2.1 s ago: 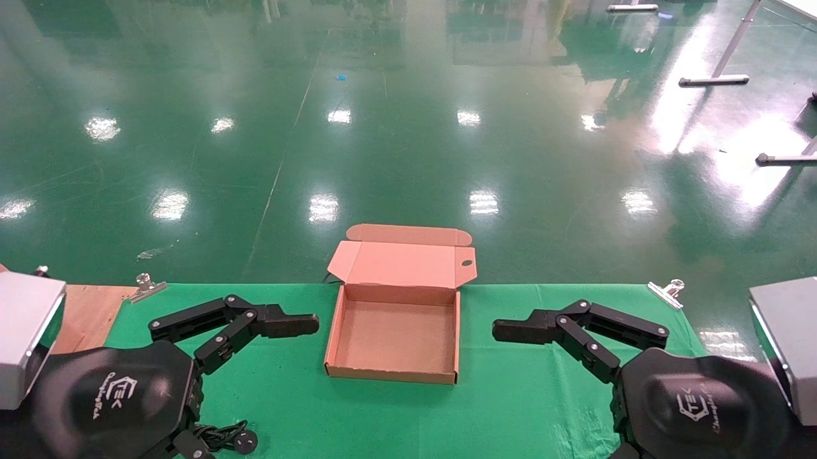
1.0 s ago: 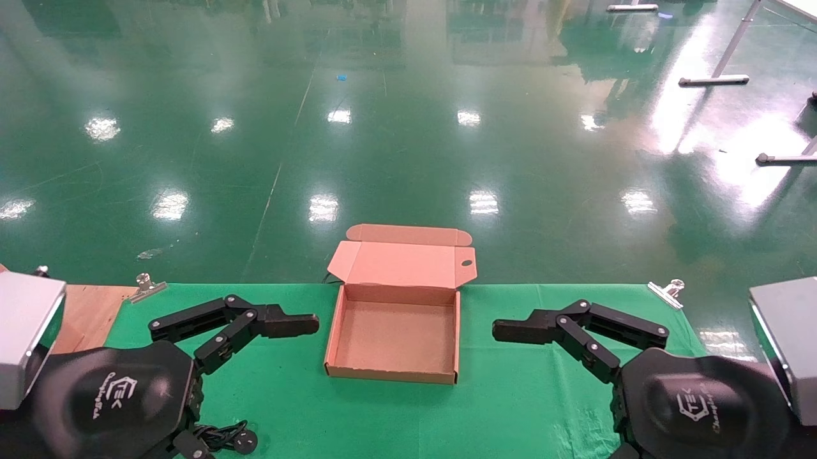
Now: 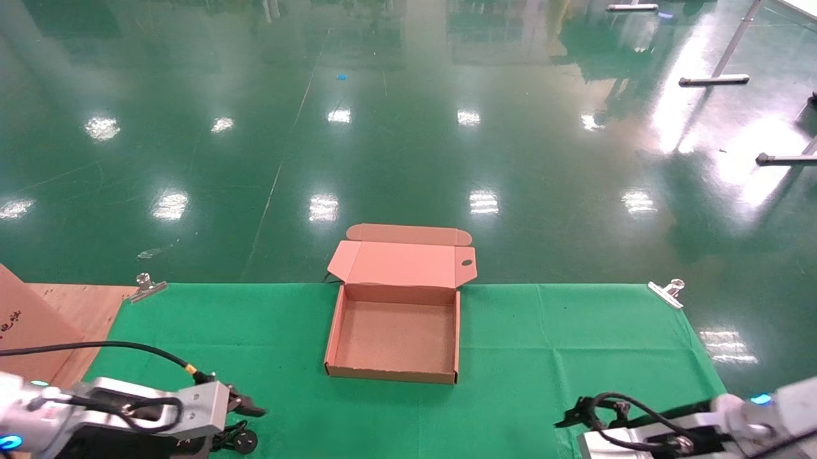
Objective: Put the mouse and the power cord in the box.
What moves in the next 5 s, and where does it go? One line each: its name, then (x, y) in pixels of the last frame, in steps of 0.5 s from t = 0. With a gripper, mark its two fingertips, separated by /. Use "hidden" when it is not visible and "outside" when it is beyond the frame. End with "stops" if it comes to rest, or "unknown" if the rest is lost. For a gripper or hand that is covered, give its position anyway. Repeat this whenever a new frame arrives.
black bundled power cord: (208, 440) (208, 440) (208, 440) (208, 440) (208, 440) (208, 440) (211, 441) (215, 444) (232, 404) (270, 303) (327, 244)
black wired mouse: hidden hidden hidden hidden hidden hidden hidden hidden hidden (477, 323) (438, 279)
robot's left gripper: outside/(263, 414) outside/(225, 412) outside/(232, 417) outside/(230, 417) outside/(224, 420) outside/(207, 418) outside/(203, 433) outside/(207, 448) (212, 424)/(214, 411) (257, 318)/(260, 306) (320, 253)/(323, 240)
robot's right gripper: outside/(560, 441) outside/(583, 427) outside/(592, 432) outside/(609, 432) outside/(603, 442) outside/(600, 446) outside/(598, 456) outside (588, 436)/(586, 432) (514, 326)/(512, 322) (437, 253)/(436, 249)

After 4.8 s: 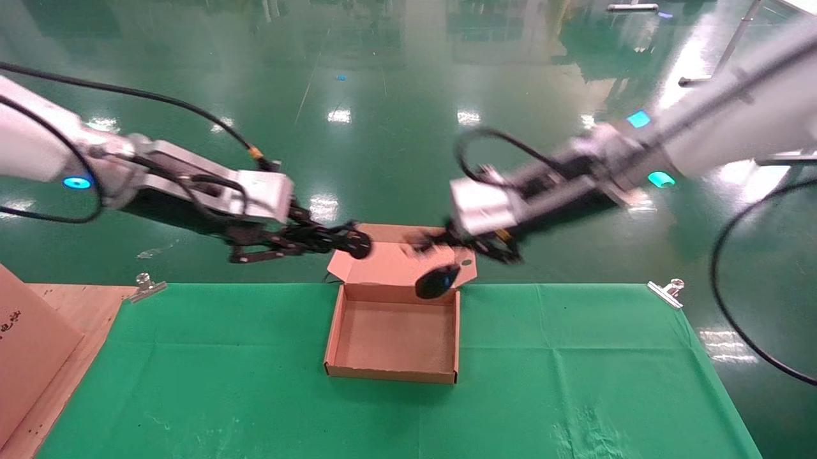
black bundled power cord: (320, 238) (338, 252) (366, 264) (394, 289) (403, 323) (402, 333) stops
black wired mouse: (437, 277) (441, 283) (455, 288) (472, 299) (474, 308) (460, 312) (411, 325) (388, 342) (388, 349) stops
robot's left gripper: (299, 264)/(302, 251) (331, 252)/(334, 240) (366, 243)/(365, 233) (398, 313)/(398, 302) (400, 321)/(400, 309) (391, 314)/(389, 287) (325, 297)/(315, 247) (277, 309)/(263, 254) (273, 312)/(259, 258) (279, 310)/(264, 255) (293, 310)/(276, 250)
robot's right gripper: (459, 268)/(457, 264) (436, 253)/(435, 249) (454, 249)/(453, 245) (459, 263)/(458, 259) (456, 266)/(455, 262) (437, 269)/(436, 265) (395, 286)/(394, 282) (390, 306)/(389, 302) (406, 321)/(405, 317) (404, 337)/(402, 323) (392, 383)/(397, 344)

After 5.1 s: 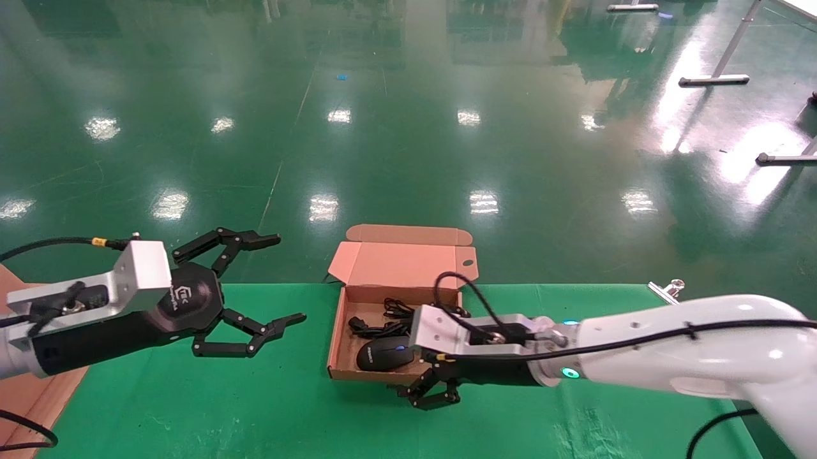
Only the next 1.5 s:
robot's left gripper: (296, 311)/(278, 249) (303, 330)/(287, 258) (305, 386)/(298, 294) outside/(308, 348)
robot's right gripper: (391, 389)/(398, 345) (398, 402)/(414, 341) (442, 423)/(455, 340) outside/(506, 369)

